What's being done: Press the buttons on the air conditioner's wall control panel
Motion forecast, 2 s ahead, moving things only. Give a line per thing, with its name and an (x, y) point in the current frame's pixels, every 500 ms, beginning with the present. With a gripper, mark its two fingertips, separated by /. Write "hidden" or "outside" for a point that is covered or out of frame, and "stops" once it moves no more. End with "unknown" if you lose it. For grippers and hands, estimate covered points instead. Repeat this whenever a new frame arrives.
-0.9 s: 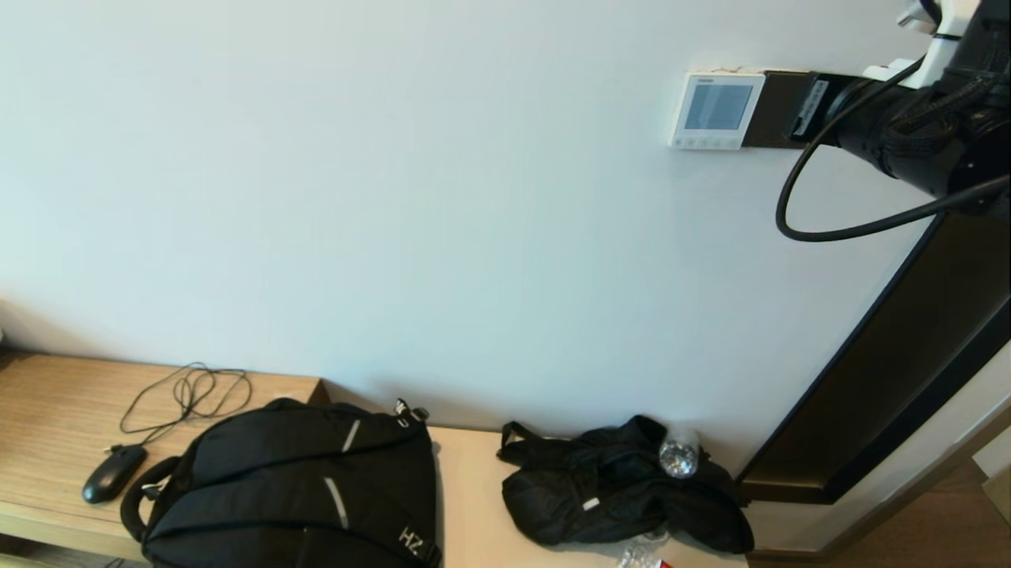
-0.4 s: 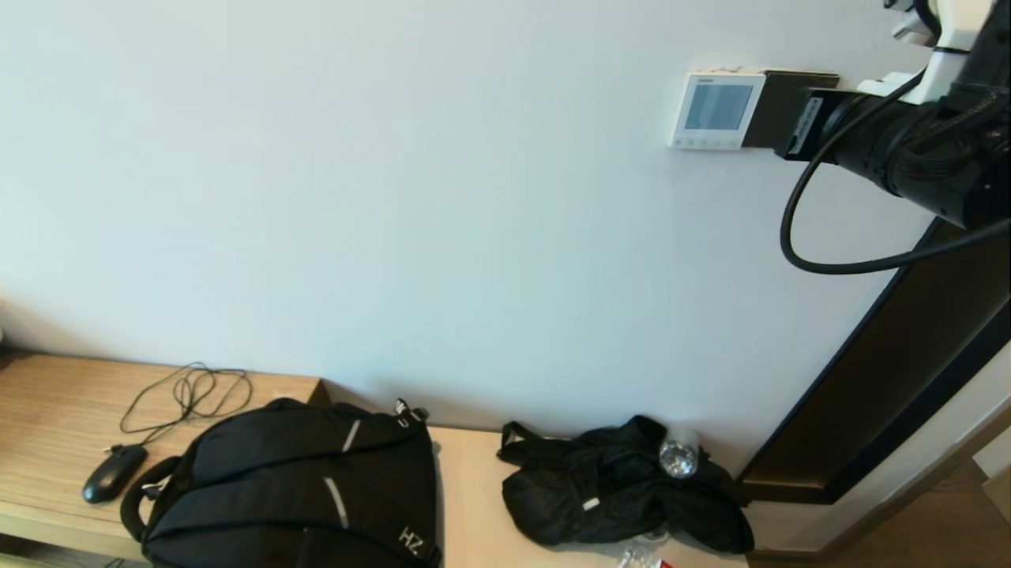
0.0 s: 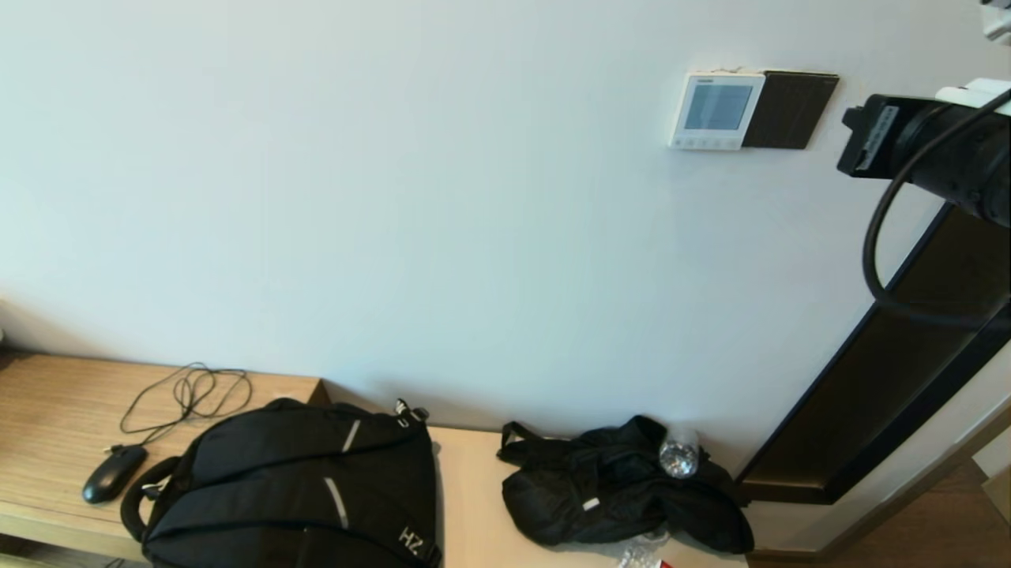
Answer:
robot's right gripper: (847, 104)/(851, 104) (929, 276)/(933, 276) (985, 493)/(988, 492) outside outside

